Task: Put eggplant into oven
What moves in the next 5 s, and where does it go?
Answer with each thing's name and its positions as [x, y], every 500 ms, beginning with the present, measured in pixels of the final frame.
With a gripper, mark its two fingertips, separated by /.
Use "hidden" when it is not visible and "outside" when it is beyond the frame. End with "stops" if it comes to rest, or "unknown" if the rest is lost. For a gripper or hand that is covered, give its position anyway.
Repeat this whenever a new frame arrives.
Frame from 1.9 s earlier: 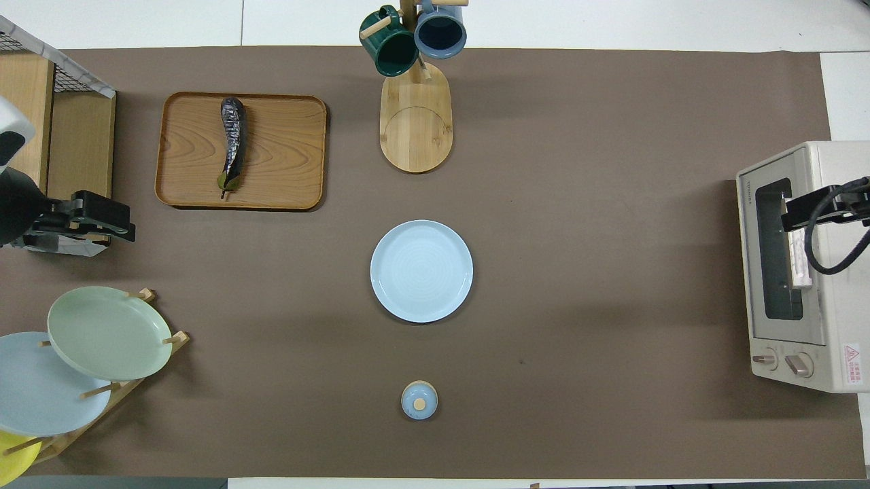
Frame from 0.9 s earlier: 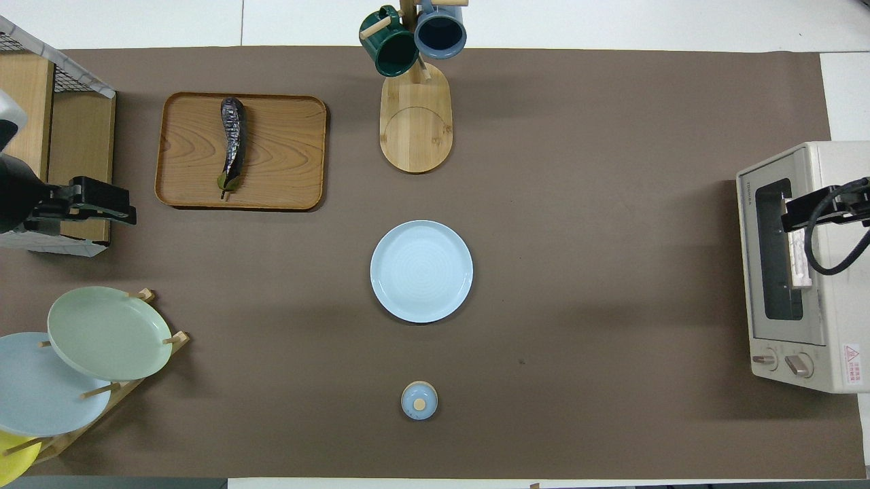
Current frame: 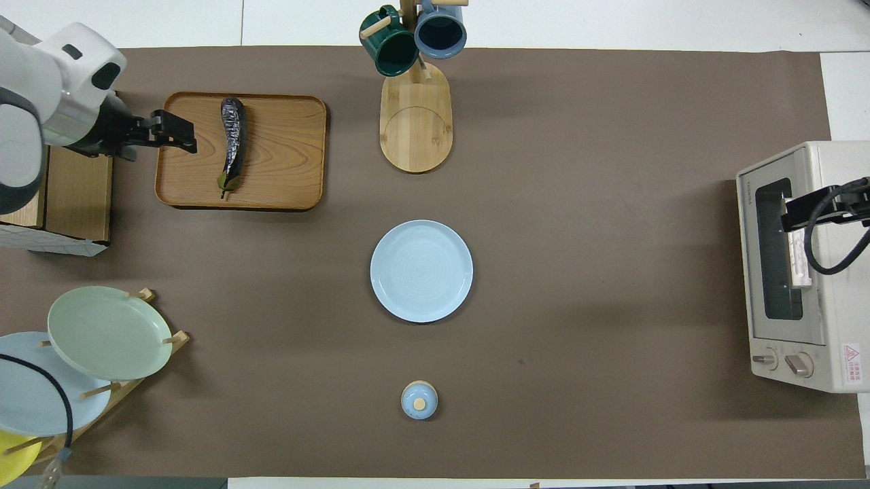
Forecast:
dark purple eggplant: [232, 144] [232, 144] [232, 144] [236, 144] [237, 145] [241, 152] [350, 226] [403, 264] [412, 274] [423, 273] [430, 273]
toaster oven door with glass window: [782, 247] [782, 247] [782, 247] [782, 247] [782, 247] [781, 247] [766, 247] [731, 249] [713, 252] [704, 255] [704, 255]
robot's left gripper: [220, 142]/[170, 145] [253, 144]/[208, 140] [264, 152]/[219, 146] [255, 153]/[224, 148] [246, 150]/[234, 148] [261, 175]/[245, 175] [358, 228]/[341, 230] [408, 262]/[393, 262] [417, 275]/[403, 275] [423, 271]/[409, 271] [431, 265]/[393, 264]
robot's right gripper: [863, 217]/[789, 223] [863, 217]/[789, 223] [863, 217]/[788, 223] [832, 223]/[778, 227] [782, 238]/[782, 238] [799, 247]/[798, 247] [790, 249]/[789, 249] [699, 252]/[698, 252] [654, 255]/[654, 255] [637, 246]/[637, 246] [616, 245]/[595, 245]

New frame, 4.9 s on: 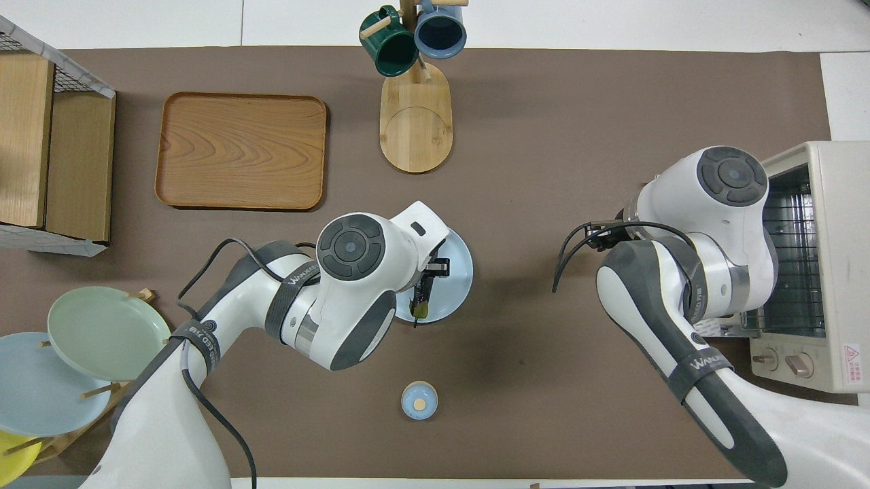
dark purple eggplant: [430, 273] [431, 272] hidden [431, 272] [431, 272] [431, 272] [433, 269] [455, 265] [519, 232] [615, 226] hidden
light blue plate: [421, 270] [421, 270] [421, 270] [421, 270] [421, 270] [421, 270] [426, 269] [443, 265] [509, 234] [606, 234] hidden
robot's left gripper: [430, 266]/[397, 266] [356, 227]/[301, 227] [215, 197]/[157, 198] [147, 195]/[84, 201] [109, 233]/[36, 240] [130, 224]/[59, 234] [108, 236]/[31, 245] [126, 220]/[53, 228] [123, 222]/[49, 228] [115, 231]/[39, 237] [114, 233]/[39, 241]
robot's right gripper: [614, 245]/[599, 245] [571, 249]/[537, 251] [478, 255]/[426, 257] [410, 256]/[360, 259] [388, 261]/[340, 263] [388, 264]/[355, 266] [380, 268]/[372, 268] [401, 267]/[399, 268] [448, 247]/[447, 247] [545, 237]/[543, 237] [654, 256]/[653, 257]

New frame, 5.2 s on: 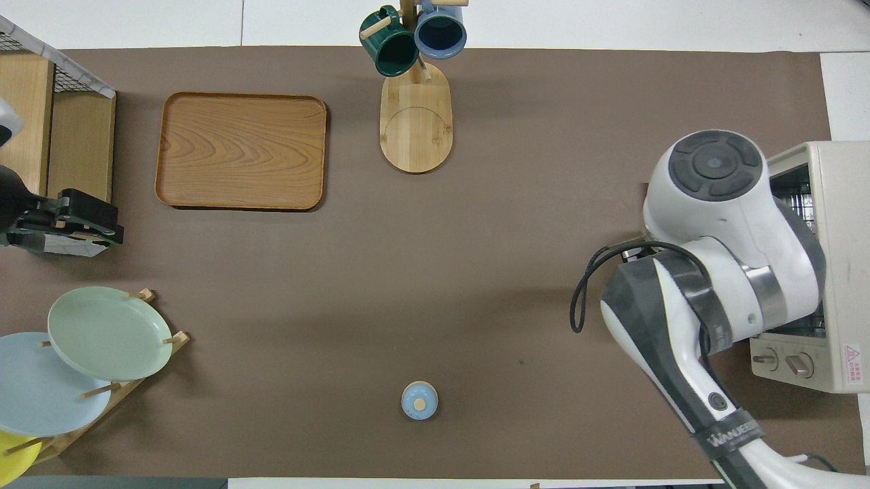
light blue plate: hidden hidden hidden hidden hidden [774, 262] [774, 262] [774, 262] hidden hidden [810, 261]
toaster oven door with glass window: hidden [704, 255] [704, 255] [704, 255] [704, 255] [704, 255] [704, 255] [704, 255] [741, 251] [774, 247] [782, 247]
robot's right gripper: [680, 259]/[679, 259] [701, 262]/[700, 262] [742, 266]/[740, 266] [749, 260]/[740, 261] [720, 248]/[687, 255] [650, 249]/[649, 249] [640, 258]/[640, 258] [651, 256]/[651, 256] [699, 249]/[698, 249] [791, 245]/[790, 246] [825, 231]/[809, 235]

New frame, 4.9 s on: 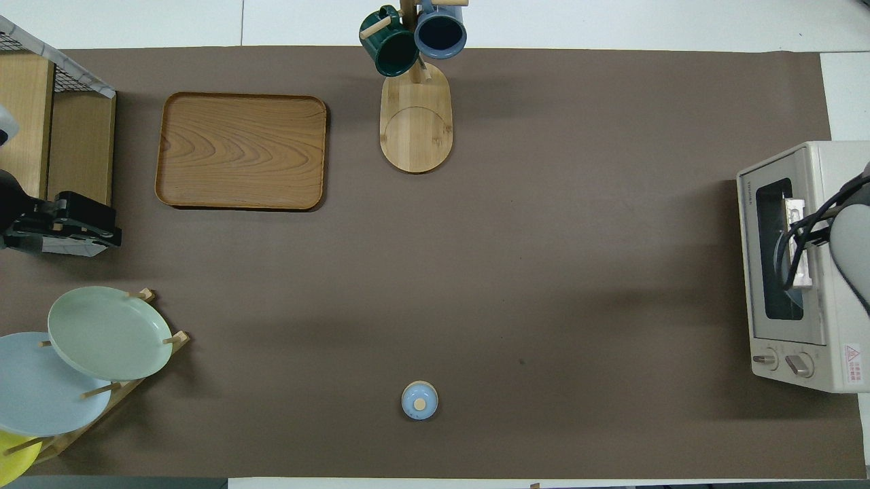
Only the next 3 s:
robot's right gripper: [818, 237]/[803, 241] [841, 216]/[783, 229] [857, 214]/[788, 228] [868, 220]/[798, 233] [866, 219]/[795, 229] outside/[800, 228] outside/[800, 221]

